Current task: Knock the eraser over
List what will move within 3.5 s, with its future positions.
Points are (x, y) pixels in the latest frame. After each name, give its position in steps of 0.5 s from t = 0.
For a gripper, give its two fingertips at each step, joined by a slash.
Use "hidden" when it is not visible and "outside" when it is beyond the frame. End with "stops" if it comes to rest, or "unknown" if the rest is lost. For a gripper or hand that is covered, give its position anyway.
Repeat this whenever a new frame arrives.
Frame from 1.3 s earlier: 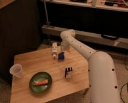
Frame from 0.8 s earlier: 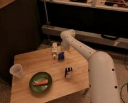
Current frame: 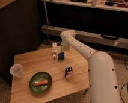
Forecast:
robot's right gripper: (67, 53)/(56, 54) (67, 53)/(56, 54) (70, 52)/(58, 52) (80, 54)/(68, 52) (84, 64)/(72, 61) (79, 74)/(69, 72) (73, 73)/(71, 73) (62, 70)/(62, 70)

